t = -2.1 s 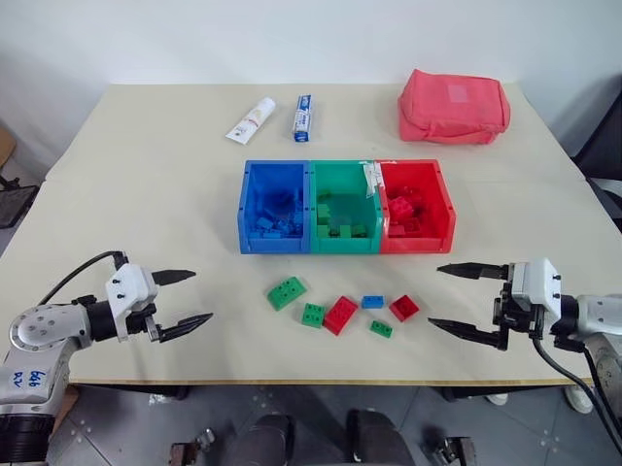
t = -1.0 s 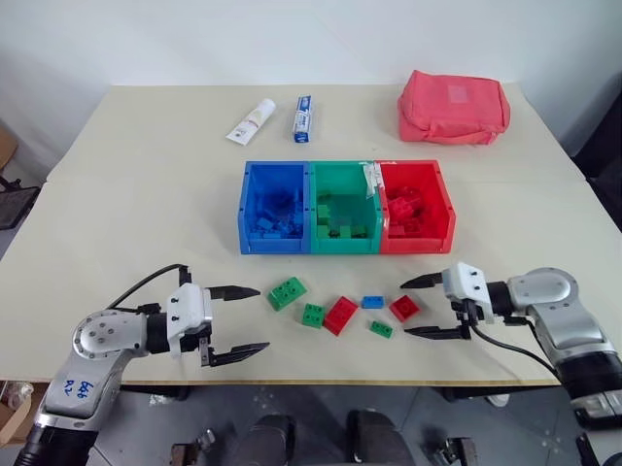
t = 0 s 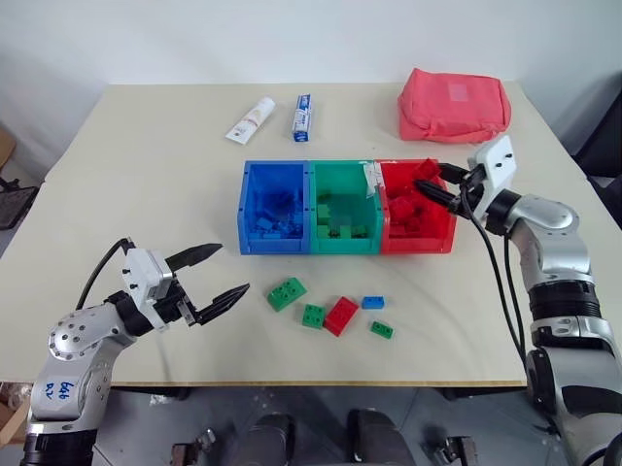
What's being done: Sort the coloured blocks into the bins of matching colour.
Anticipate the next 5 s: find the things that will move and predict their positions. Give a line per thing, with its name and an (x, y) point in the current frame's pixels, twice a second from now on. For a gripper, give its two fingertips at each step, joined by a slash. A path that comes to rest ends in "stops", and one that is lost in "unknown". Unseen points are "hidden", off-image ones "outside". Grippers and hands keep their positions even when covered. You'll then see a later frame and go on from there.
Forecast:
small red block: (427, 171) (416, 210) (410, 209) (416, 210) hidden hidden (415, 210) (416, 210) (417, 210) (419, 211) hidden
small blue block: (372, 302) (373, 303) (369, 301) (373, 302) (335, 240) (288, 199) (272, 198) stops
small narrow green block: (381, 329) (382, 329) (377, 328) (382, 329) (379, 328) (380, 329) (380, 329) (380, 328) (381, 326) (382, 324) (349, 193)
left gripper: (224, 246)/(250, 283) (226, 260)/(246, 301) (244, 269)/(255, 316) (241, 279)/(252, 327) (206, 267)/(230, 306) (190, 257)/(223, 291) (232, 266)/(253, 307) (261, 274)/(273, 321) (265, 276)/(275, 324) (268, 278)/(276, 328) (234, 249)/(257, 288)
right gripper: (433, 164)/(413, 182) (447, 202)/(424, 236) (436, 267)/(430, 310) (368, 285)/(366, 315) (339, 236)/(337, 249) (309, 188)/(300, 214) (383, 220)/(367, 257) (422, 262)/(408, 296) (400, 290)/(392, 314) (379, 318)/(376, 331) (352, 190)/(343, 199)

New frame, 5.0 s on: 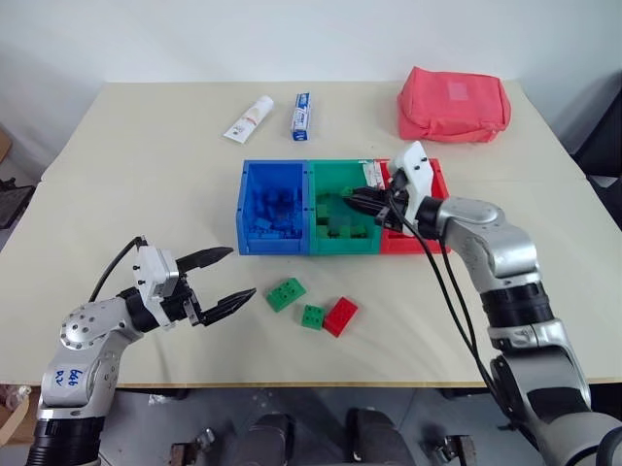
small narrow green block: (349, 193) (334, 222) (331, 222) (333, 222) (330, 221) (329, 222) (333, 222) stops
large red block: (340, 317) (340, 316) (337, 314) (352, 304) (383, 262) (414, 183) (413, 197) stops
square green block: (313, 317) (313, 316) (311, 314) (312, 314) (310, 314) (310, 314) (312, 314) (313, 313) (328, 289) (352, 222) (356, 193)
left gripper: (234, 249)/(257, 288) (236, 256)/(256, 297) (253, 282)/(261, 330) (250, 283)/(259, 329) (247, 269)/(262, 313) (245, 237)/(267, 276) (235, 261)/(246, 305) (290, 287)/(287, 332) (330, 278)/(332, 308) (348, 216)/(362, 233) (293, 207)/(311, 234)
right gripper: (352, 190)/(343, 199) (384, 234)/(371, 276) (382, 280)/(386, 324) (341, 281)/(348, 318) (374, 249)/(369, 270) (418, 175)/(399, 195) (418, 240)/(406, 284) (416, 284)/(412, 333) (423, 279)/(410, 325) (451, 250)/(423, 287) (444, 249)/(418, 288)

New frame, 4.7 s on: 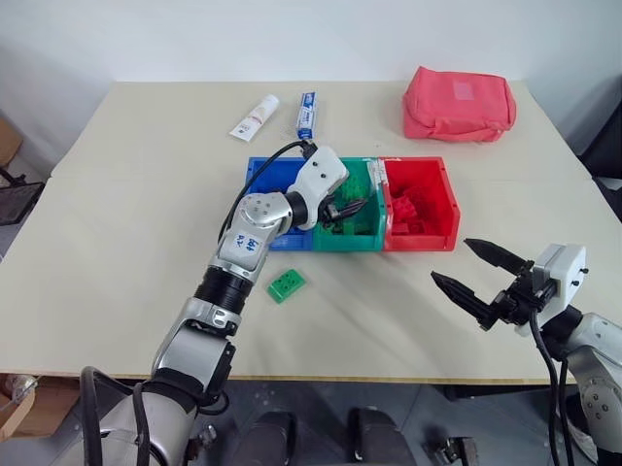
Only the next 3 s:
large green block: (287, 285) (287, 285) (287, 285) (286, 285) (305, 272) (357, 191) (328, 195)
left gripper: (351, 184)/(368, 200) (254, 223)/(273, 256) (236, 256)/(255, 295) (266, 272)/(282, 299) (295, 268)/(307, 284) (343, 182)/(359, 195) (280, 210)/(293, 254)
right gripper: (464, 240)/(431, 272) (431, 256)/(410, 298) (412, 260)/(398, 307) (405, 263)/(393, 310) (430, 254)/(406, 297) (458, 239)/(422, 274) (441, 247)/(411, 286)

